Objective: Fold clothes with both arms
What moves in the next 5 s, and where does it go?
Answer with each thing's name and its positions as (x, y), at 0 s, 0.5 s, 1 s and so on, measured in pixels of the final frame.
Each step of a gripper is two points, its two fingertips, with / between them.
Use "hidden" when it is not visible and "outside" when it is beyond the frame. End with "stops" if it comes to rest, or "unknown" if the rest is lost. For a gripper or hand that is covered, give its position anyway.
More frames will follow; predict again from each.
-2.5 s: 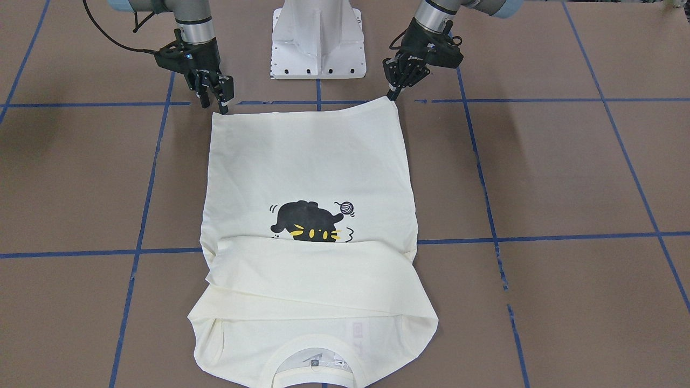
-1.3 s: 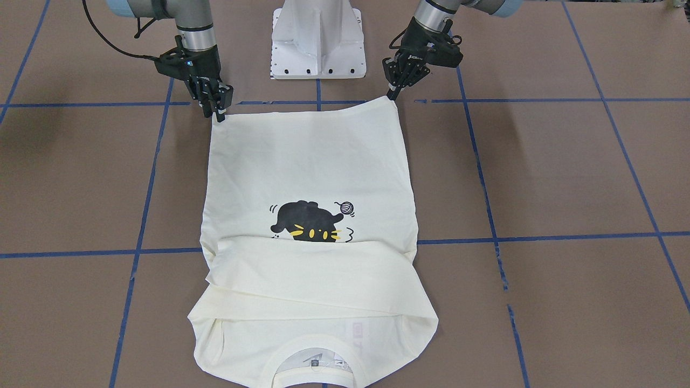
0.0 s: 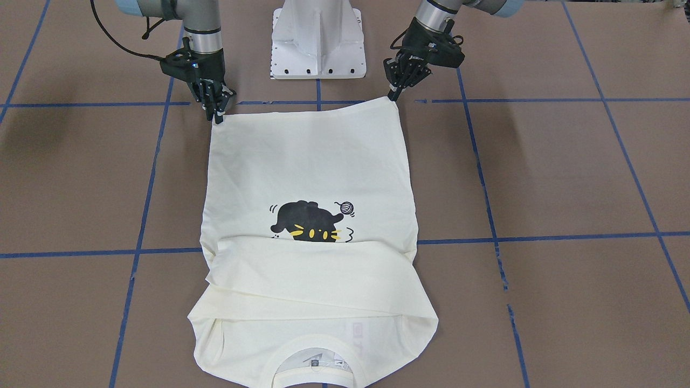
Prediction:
cream cat-print T-shirt: (312, 246) (310, 240) (309, 220) (309, 170) (310, 166) (312, 191) (312, 202) (312, 212) (313, 218) stops
robot's left gripper: (391, 100)/(391, 100) (392, 100)/(391, 100) (396, 63)/(396, 62) (414, 12)/(414, 12) (425, 64)/(425, 64) (441, 128)/(440, 128) (433, 188)/(432, 188) (425, 245)/(425, 245) (430, 258)/(429, 258) (433, 246)/(417, 246) (444, 183)/(407, 176)
robot's right gripper: (218, 123)/(212, 121) (218, 118)/(217, 118) (202, 68)/(201, 68) (189, 24)/(189, 24) (188, 47)/(187, 46) (181, 122)/(180, 122) (193, 206)/(192, 206) (194, 239)/(193, 239) (201, 248)/(200, 247) (221, 246)/(199, 240) (225, 235)/(182, 228)

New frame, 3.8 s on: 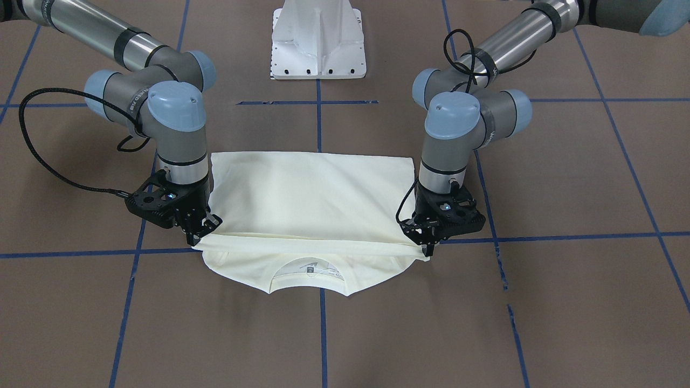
cream cat-print T-shirt: (313, 218) (313, 219) (314, 220) (315, 221) (315, 221) (315, 221) (315, 221) (315, 221) (332, 227) (349, 235) (361, 249)
robot's left gripper: (430, 256)/(429, 256) (430, 256)/(424, 257) (444, 207)/(411, 202) (436, 168)/(404, 163) (420, 163)/(404, 162) (418, 165)/(402, 164) (415, 166)/(405, 165) (413, 168)/(413, 168) (437, 188)/(437, 188) (488, 261)/(487, 261) (485, 336)/(484, 336)
robot's right gripper: (197, 246)/(196, 246) (213, 249)/(201, 244) (226, 237)/(186, 231) (225, 234)/(182, 228) (225, 234)/(182, 228) (225, 234)/(182, 228) (224, 234)/(182, 228) (225, 234)/(182, 228) (226, 234)/(183, 227) (228, 233)/(185, 227) (231, 225)/(188, 221)

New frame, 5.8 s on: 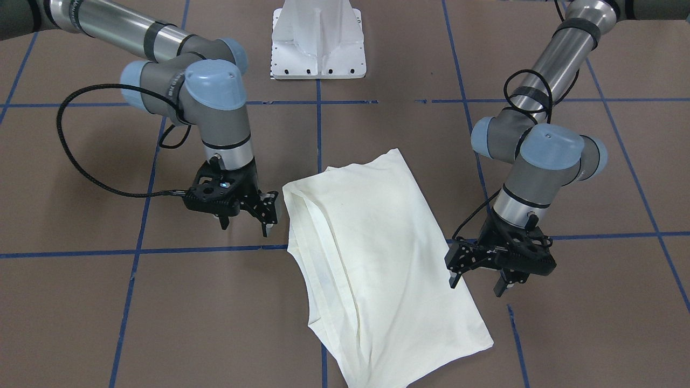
cream cat-print T-shirt: (381, 269) (381, 269) (381, 269) (381, 269) (380, 269) (378, 269) (340, 251) (332, 247) stops
robot's left gripper: (493, 294)/(454, 286) (487, 278)/(446, 267) (487, 276)/(446, 265) (487, 276)/(447, 265) (487, 276)/(447, 265) (485, 275)/(445, 264) (484, 275)/(444, 264) (480, 273)/(439, 261) (448, 246)/(409, 229) (467, 216)/(427, 200) (481, 192)/(439, 177)
robot's right gripper: (266, 234)/(228, 228) (311, 250)/(278, 242) (312, 245)/(285, 239) (307, 244)/(283, 238) (298, 242)/(295, 242) (293, 237)/(291, 236) (266, 195)/(264, 195) (280, 177)/(253, 176) (296, 166)/(256, 169) (300, 168)/(257, 175) (294, 163)/(257, 176)

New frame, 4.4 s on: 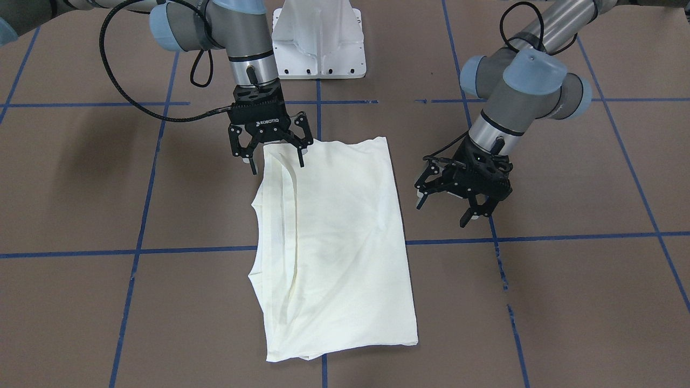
robot's left gripper: (457, 226)/(418, 209) (481, 195)/(438, 179) (480, 190)/(438, 175) (480, 190)/(437, 174) (480, 190)/(438, 175) (479, 191)/(437, 175) (478, 192)/(436, 176) (478, 191)/(435, 176) (476, 191)/(434, 175) (459, 177)/(418, 165) (420, 152)/(388, 146)
robot's right gripper: (300, 167)/(257, 174) (295, 165)/(255, 176) (294, 162)/(266, 173) (291, 164)/(274, 171) (288, 165)/(275, 171) (283, 166)/(282, 167) (281, 166)/(281, 166) (258, 165)/(258, 165) (262, 163)/(247, 169) (268, 162)/(229, 175) (246, 168)/(211, 175)

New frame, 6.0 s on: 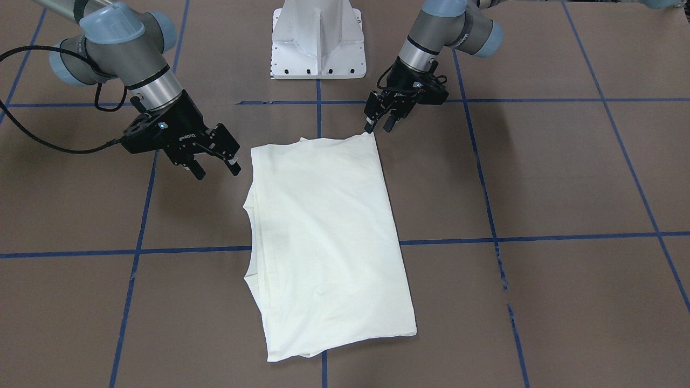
robot's left gripper: (385, 131)/(368, 132) (379, 132)/(362, 133) (376, 135)/(360, 136) (374, 136)/(358, 137) (370, 137)/(357, 138) (365, 137)/(360, 138) (363, 137)/(362, 137) (360, 135)/(359, 135) stops
robot's right gripper: (237, 174)/(205, 179) (237, 175)/(204, 179) (237, 175)/(205, 179) (237, 175)/(204, 179) (237, 175)/(204, 179) (237, 176)/(204, 180) (243, 183)/(211, 182) (257, 187)/(227, 180) (259, 189)/(230, 181) (258, 187)/(232, 178) (261, 189)/(237, 182)

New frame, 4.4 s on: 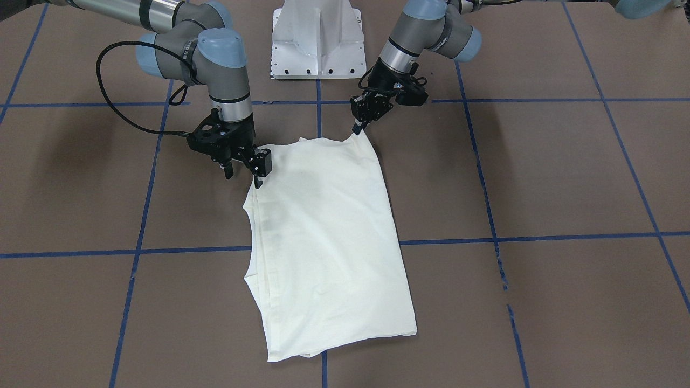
cream cat-print T-shirt: (326, 244) (326, 244) (326, 244) (326, 244) (326, 244) (326, 244) (326, 244) (328, 237) (323, 192) (316, 151) (316, 167)
robot's left gripper: (357, 133)/(355, 133) (356, 133)/(355, 133) (357, 134)/(356, 134) (357, 134)/(356, 134) (356, 133)/(355, 133) (356, 133)/(354, 133) (355, 133)/(354, 133) (352, 124)/(351, 124) (360, 79)/(359, 79) (367, 44)/(365, 44) (368, 79)/(367, 79)
robot's right gripper: (258, 187)/(231, 179) (260, 188)/(236, 180) (263, 191)/(241, 184) (263, 192)/(241, 185) (263, 191)/(245, 185) (261, 189)/(253, 186) (259, 188)/(256, 187) (261, 184)/(260, 184) (264, 126)/(263, 126) (255, 98)/(254, 98) (254, 129)/(253, 129)

